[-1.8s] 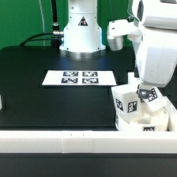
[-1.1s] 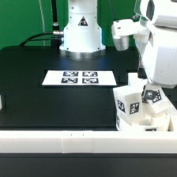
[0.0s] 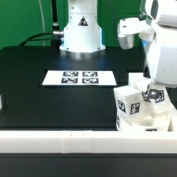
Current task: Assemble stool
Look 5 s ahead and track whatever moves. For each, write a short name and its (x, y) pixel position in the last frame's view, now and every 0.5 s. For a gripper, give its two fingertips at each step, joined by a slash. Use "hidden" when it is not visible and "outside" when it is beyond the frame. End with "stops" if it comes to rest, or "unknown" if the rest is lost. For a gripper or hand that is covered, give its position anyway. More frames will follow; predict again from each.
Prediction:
white stool leg: (155, 98) (155, 99) (154, 100) (153, 100) (152, 101) (151, 101) (154, 102) (157, 101) (157, 102) (157, 103) (154, 104)
white stool leg: (130, 106) (131, 108) (131, 109) (131, 109) (131, 109) (130, 109) (131, 109) (129, 108) (128, 108) (126, 106) (123, 104)
white stool leg: (139, 94) (138, 95) (138, 96) (138, 96) (138, 96) (137, 96) (138, 96) (139, 95) (141, 96) (148, 97) (159, 98)
gripper: (153, 95)/(148, 78) (150, 96)/(147, 80) (148, 96)/(145, 79) (151, 91)/(144, 74) (145, 98)/(138, 81) (140, 102)/(134, 84) (146, 99)/(142, 85) (148, 95)/(146, 86) (146, 95)/(148, 86) (143, 93)/(151, 86) (140, 90)/(154, 87)

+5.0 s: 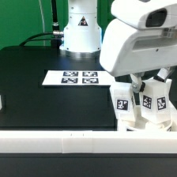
white stool leg: (154, 104) (152, 103) (148, 105) (148, 106) (144, 106) (143, 105) stops
white stool leg: (123, 104) (123, 103) (121, 101) (121, 100) (124, 99) stops
white stool leg: (159, 98) (160, 98) (162, 99) (163, 100) (165, 103) stops
gripper: (140, 90)/(154, 87) (138, 90)/(153, 87) (134, 92)/(151, 89) (135, 91)/(154, 90) (137, 89)/(156, 91) (128, 86)/(165, 90) (128, 83)/(166, 87) (141, 70)/outside (148, 72)/outside (135, 75)/(175, 75) (116, 80)/(156, 80)

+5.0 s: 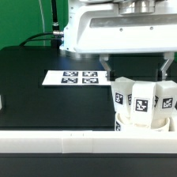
white stool leg: (142, 105) (145, 105) (144, 105) (143, 105) (143, 105) (142, 105) (142, 105) (143, 105) (146, 105) (148, 105) (152, 106)
white stool leg: (166, 103) (166, 103) (166, 103) (166, 103) (166, 103) (166, 103) (166, 102) (166, 102) (167, 102) (166, 101) (163, 99)
gripper: (116, 80)/(156, 80) (122, 88)/(162, 88) (123, 92)/(163, 92) (124, 92)/(163, 92) (119, 93)/(158, 95) (131, 96)/(154, 97) (133, 96)/(153, 97) (136, 96)/(154, 98) (140, 96)/(153, 99) (146, 95)/(153, 99) (153, 95)/(154, 100)

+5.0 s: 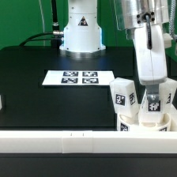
white stool leg: (152, 106) (154, 106) (161, 105) (163, 105) stops
white stool leg: (124, 99) (123, 101) (125, 105) (126, 106) stops
white stool leg: (163, 99) (160, 98) (148, 97) (145, 97) stops
gripper: (153, 95)/(154, 100) (160, 95)/(154, 101) (167, 94)/(159, 100) (170, 92)/(158, 101) (169, 83)/(158, 92) (160, 85)/(161, 93) (148, 88)/(169, 91) (148, 87)/outside (148, 89)/outside (157, 90)/outside (155, 93)/outside

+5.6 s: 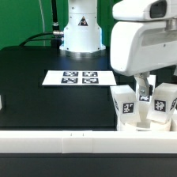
white stool leg: (163, 105) (163, 105) (163, 105) (162, 107) (163, 109) (164, 110) (162, 109) (160, 109) stops
gripper: (150, 94)/(174, 86) (156, 98)/outside (156, 97)/(172, 92) (154, 97)/(168, 93) (152, 98)/(171, 96) (154, 97)/(174, 98) (153, 97)/(173, 99) (157, 95)/(172, 100) (162, 95)/(171, 101) (168, 95)/(169, 101) (171, 95)/(169, 101)

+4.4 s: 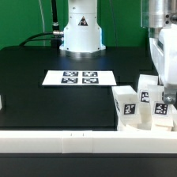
white stool leg: (160, 108) (161, 108) (159, 108) (158, 108) stops
gripper: (166, 95)/(169, 101) (171, 95)/(169, 101) (171, 95)/(168, 101) (171, 92)/(168, 103) (175, 77)/(175, 86) (165, 78)/outside (150, 80)/outside (148, 83)/outside (145, 86)/outside (151, 89)/(175, 84) (154, 95)/(172, 88)

